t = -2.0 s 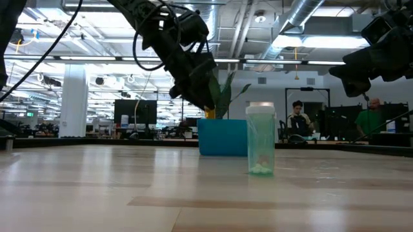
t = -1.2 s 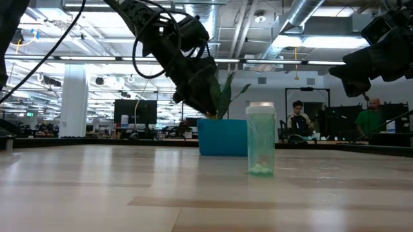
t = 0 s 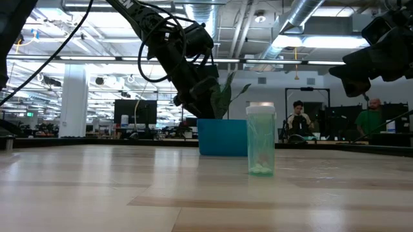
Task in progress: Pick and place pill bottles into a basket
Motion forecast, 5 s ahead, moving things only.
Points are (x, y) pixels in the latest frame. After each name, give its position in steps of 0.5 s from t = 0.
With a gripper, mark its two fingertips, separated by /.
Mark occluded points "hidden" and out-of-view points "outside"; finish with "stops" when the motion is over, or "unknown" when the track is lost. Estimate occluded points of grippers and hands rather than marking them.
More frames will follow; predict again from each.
robot's left gripper: (208, 122)/(213, 122) (207, 62)/(213, 58) outside outside outside outside outside (96, 14)/outside (97, 41)/(84, 24) (99, 55)/(88, 42) (99, 55)/(88, 42)

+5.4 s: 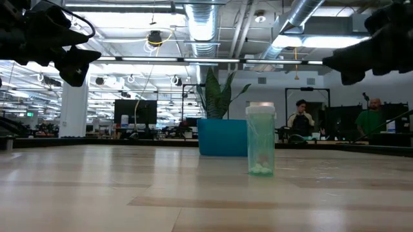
robot's right gripper: (332, 54)/(323, 62) (325, 25)/(319, 43) (322, 16)/(318, 32) outside (294, 2)/(288, 14) (277, 63)/(275, 72) (274, 101)/(273, 107) (267, 103)/(267, 109) (267, 120)/(267, 124) (261, 130)/(261, 134) (257, 117)/(256, 119)

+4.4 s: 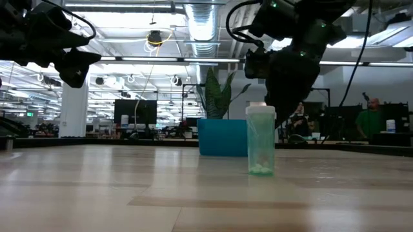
pale yellow pill bottle: hidden hidden (240, 91) (237, 97) (236, 104) (234, 111) hidden hidden hidden hidden hidden
robot's right gripper: (263, 131)/(262, 135) (258, 123)/(258, 125) (238, 81)/(237, 84) (234, 89)/(235, 92) (234, 100)/(236, 102) (232, 104)/(234, 106) (233, 120)/(234, 121) (232, 119)/(234, 121) (234, 115)/(236, 117) (238, 54)/(235, 62) (267, 53)/(260, 66)

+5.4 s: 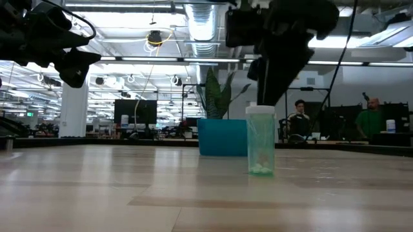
light blue pill bottle: hidden hidden hidden hidden hidden (235, 98) (219, 83) (221, 101) hidden hidden hidden
robot's right gripper: (267, 108)/(261, 113) (255, 97)/(251, 104) (256, 101)/(251, 109) (256, 124)/(251, 129) (256, 126)/(254, 129) (233, 81)/(233, 86) (219, 73)/(221, 77) (221, 92)/(221, 96) (224, 114)/(224, 116) (232, 122)/(232, 122) (235, 122)/(234, 123)

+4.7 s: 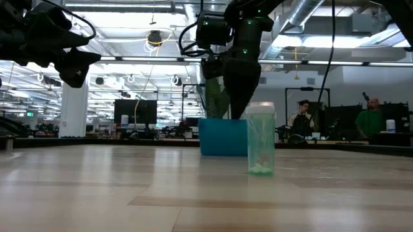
yellow bottle with red pills: hidden hidden hidden hidden hidden hidden hidden (263, 140) (263, 140) (222, 105) (204, 86)
green pill bottle: (261, 140) (261, 140) (261, 140) (261, 140) (261, 140) (261, 140) (267, 141) (291, 146) (345, 169) (349, 169) (350, 170)
robot's right gripper: (235, 122)/(235, 123) (232, 121)/(233, 123) (213, 91)/(215, 96) (243, 50)/(234, 64) (290, 76)/(273, 86) (273, 82)/(256, 93) (270, 96)/(251, 105) (271, 117)/(253, 123) (270, 122)/(260, 125) (226, 90)/(222, 95) (204, 74)/(204, 78)

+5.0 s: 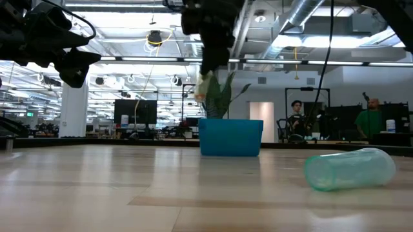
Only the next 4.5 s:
yellow bottle with red pills: (204, 86) (207, 96) (212, 119) hidden hidden hidden hidden hidden hidden hidden
green pill bottle: (350, 170) (350, 170) (350, 170) (350, 170) (350, 170) (350, 170) (350, 170) (350, 170) (356, 170) (361, 172)
robot's right gripper: (204, 74)/(204, 78) (212, 85)/(211, 88) (212, 111)/(211, 113) (213, 120)/(212, 122) (213, 119)/(211, 122) (206, 68)/(205, 74) outside/(258, 18) (372, 43)/(326, 71) (401, 133)/(341, 143) outside/(380, 183)

